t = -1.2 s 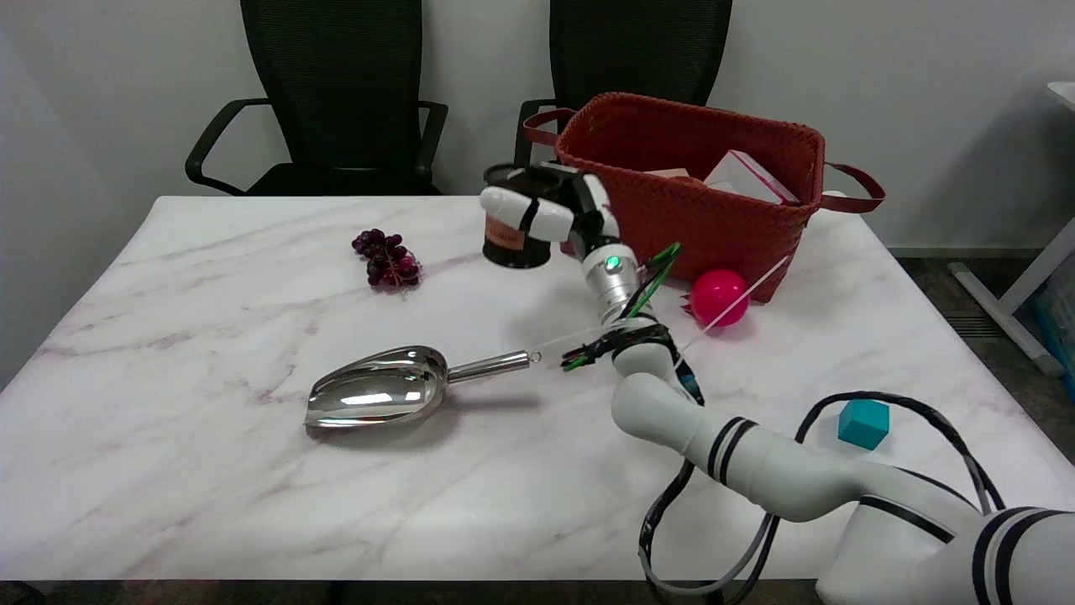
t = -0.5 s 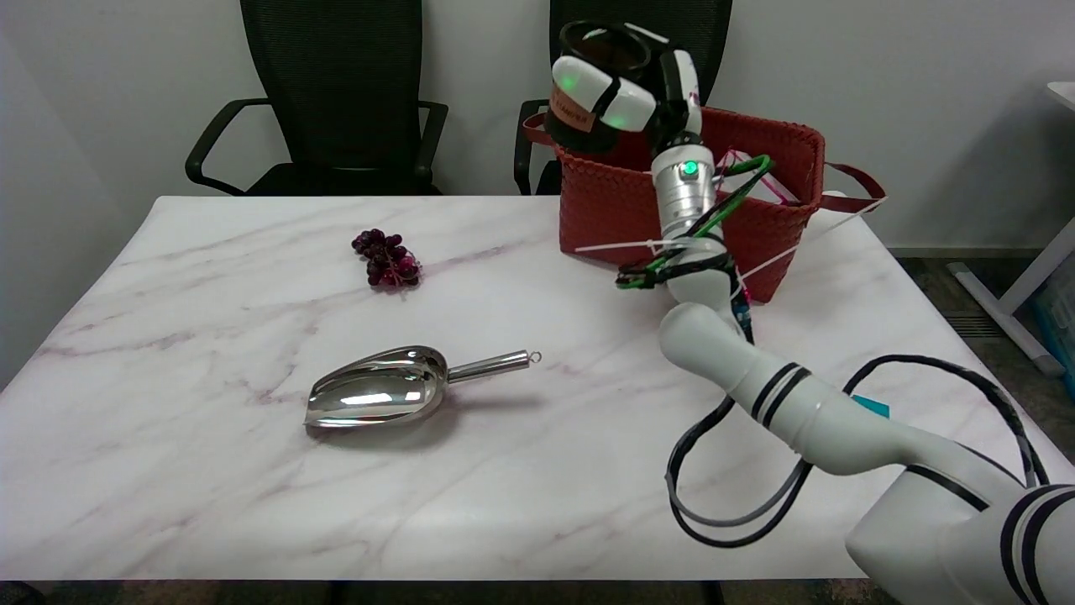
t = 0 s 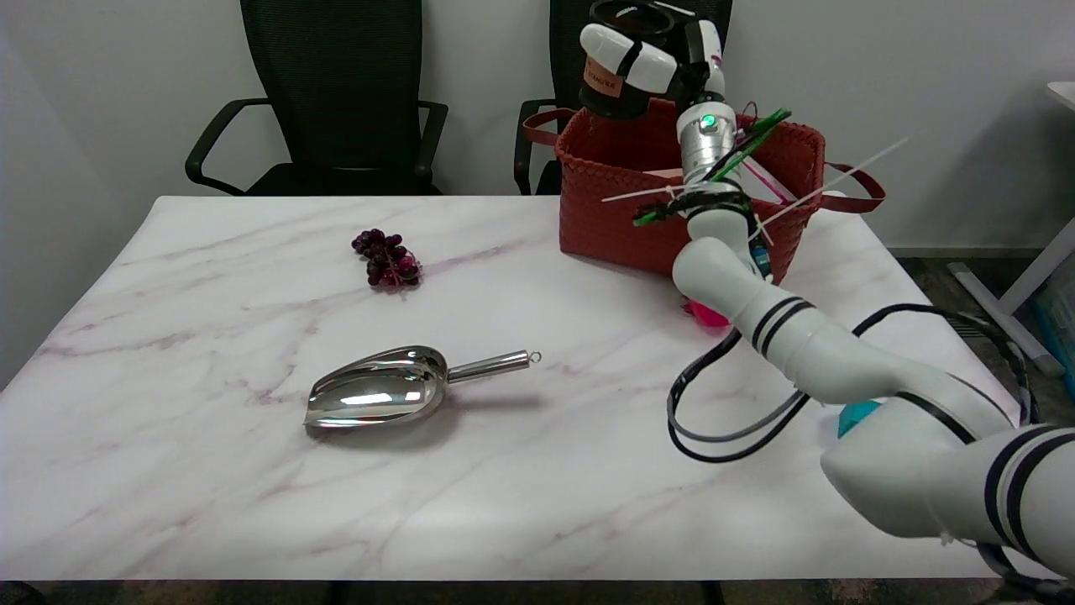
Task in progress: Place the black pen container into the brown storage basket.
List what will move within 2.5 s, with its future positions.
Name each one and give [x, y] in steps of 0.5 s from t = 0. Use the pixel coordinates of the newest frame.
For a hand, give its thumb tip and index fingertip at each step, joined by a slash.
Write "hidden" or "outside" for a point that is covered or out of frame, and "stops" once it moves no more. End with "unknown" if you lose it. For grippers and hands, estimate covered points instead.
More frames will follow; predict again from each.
black pen container: [623, 60] [619, 91] [633, 133] [641, 169] hidden hidden
five-fingered robot hand: [584, 35]/[620, 10] [573, 75]/[605, 48] [585, 125]/[613, 93] [606, 140]/[661, 90] [619, 136]/[703, 54] [650, 131]/[738, 18]

